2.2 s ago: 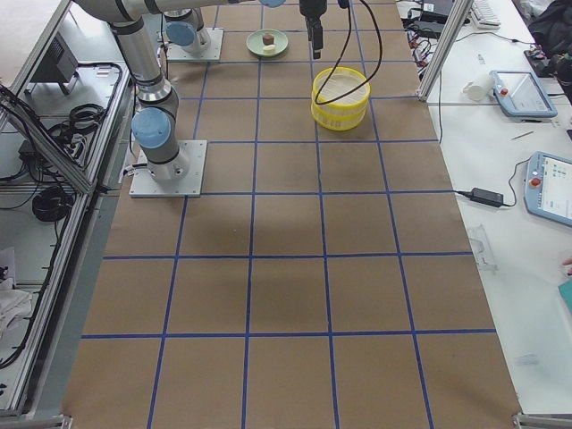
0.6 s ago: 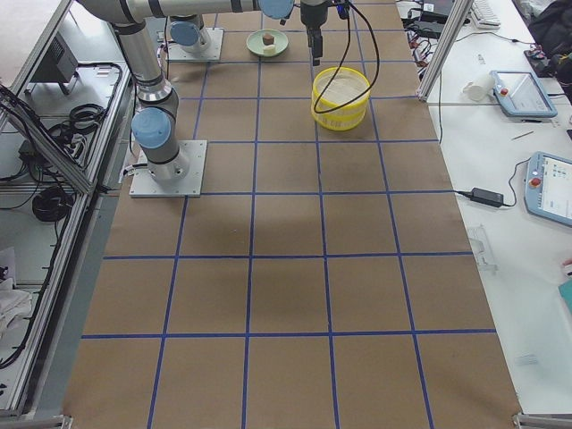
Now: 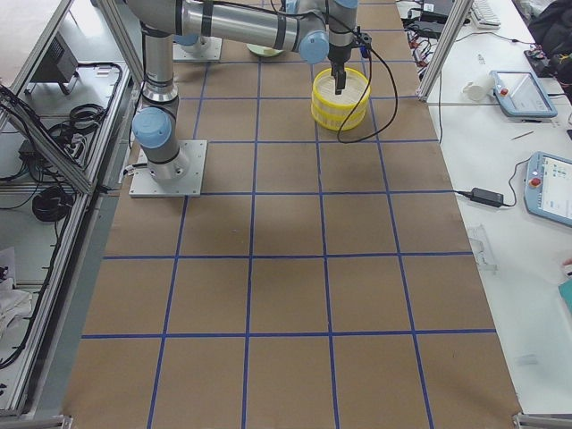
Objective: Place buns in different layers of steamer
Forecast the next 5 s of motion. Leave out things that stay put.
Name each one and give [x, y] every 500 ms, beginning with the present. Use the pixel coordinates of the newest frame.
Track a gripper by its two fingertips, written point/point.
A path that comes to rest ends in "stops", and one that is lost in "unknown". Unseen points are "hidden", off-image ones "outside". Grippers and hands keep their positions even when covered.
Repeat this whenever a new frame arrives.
robot's left gripper: [275, 24]/[272, 32] [278, 32]/[275, 40] [277, 36]/[274, 44] [275, 40]/[272, 48] [275, 44]/[272, 51] [276, 45]/[273, 52] [276, 45]/[273, 52] [275, 47]/[274, 51] [278, 47]/[278, 47] [286, 38]/[286, 38] [300, 26]/[300, 26]
robot's right gripper: [334, 76]/[338, 94] [344, 94]/[347, 111] [345, 102]/[347, 119] [345, 106]/[346, 118] [346, 110]/[346, 114] [346, 110]/[346, 112] [349, 104]/[350, 105] [352, 113]/[353, 114] [350, 120]/[351, 122] stops

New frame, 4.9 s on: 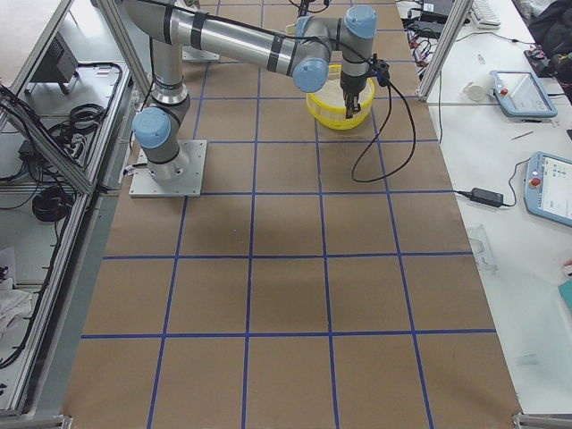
yellow steamer layer: [341, 93] [340, 93] [340, 93] [340, 93] [340, 94] [340, 94] [339, 93] [339, 92] [341, 87] [346, 79] [345, 81]
robot's left gripper: [297, 27]/[297, 27] [313, 27]/[313, 27] [330, 34]/[330, 34] [340, 51]/[340, 51] [346, 63]/[346, 63] [347, 75]/[347, 75] [345, 80]/[346, 80] [345, 68]/[349, 68] [333, 44]/[337, 50] [316, 22]/[319, 31] [292, 5]/[289, 17]
robot's right gripper: [349, 116]/[349, 118] [348, 117]/[348, 119] [348, 117]/[348, 119] [347, 117]/[348, 119] [347, 117]/[348, 119] [347, 117]/[348, 119] [347, 117]/[347, 119] [347, 117]/[347, 119] [347, 110]/[347, 112] [350, 100]/[350, 102] [349, 100]/[349, 102]

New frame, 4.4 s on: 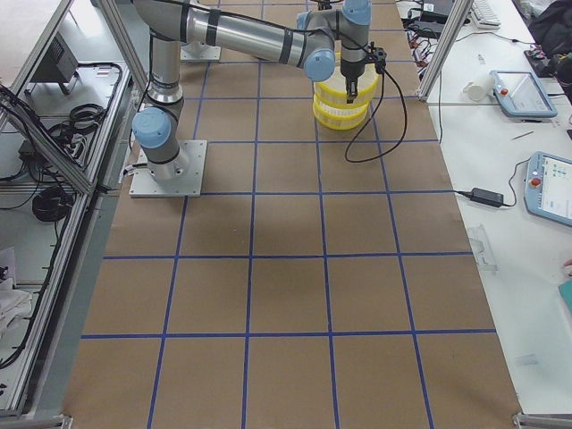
robot's left gripper: [321, 26]/[324, 35] [295, 7]/[294, 18] [280, 10]/[274, 22] [274, 17]/[267, 28] [275, 27]/[269, 38] [275, 33]/[269, 44] [276, 32]/[269, 43] [273, 33]/[267, 44] [272, 35]/[267, 45] [272, 36]/[268, 45] [271, 41]/[270, 43]
robot's right gripper: [350, 101]/[350, 103] [350, 100]/[349, 102] [349, 105]/[349, 107] [346, 108]/[346, 110] [344, 109]/[344, 111] stops

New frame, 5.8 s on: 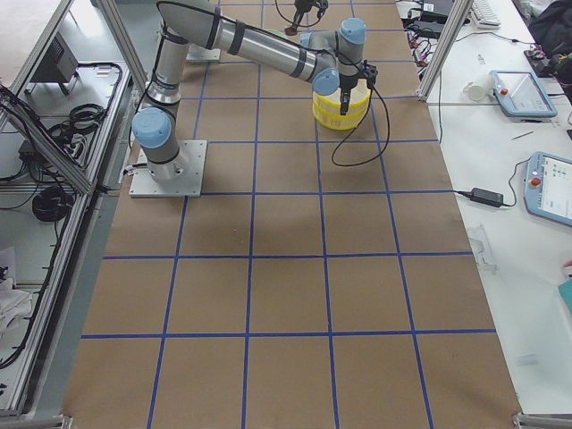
brown bun: [290, 30] hidden hidden hidden [341, 59] [341, 72] [338, 78] [334, 83] [331, 87] stops
robot's left gripper: [294, 30]/[294, 31] [304, 23]/[304, 24] [319, 25]/[319, 26] [337, 31]/[337, 31] [344, 55]/[344, 55] [345, 65]/[345, 65] [342, 60]/[348, 61] [328, 30]/[332, 37] outside/[305, 6] outside/[296, 2] outside/[296, 1]
robot's right gripper: [344, 103]/[343, 114] [343, 82]/[343, 98] [325, 56]/[325, 75] [320, 52]/[321, 71] [318, 55]/[318, 74] stops

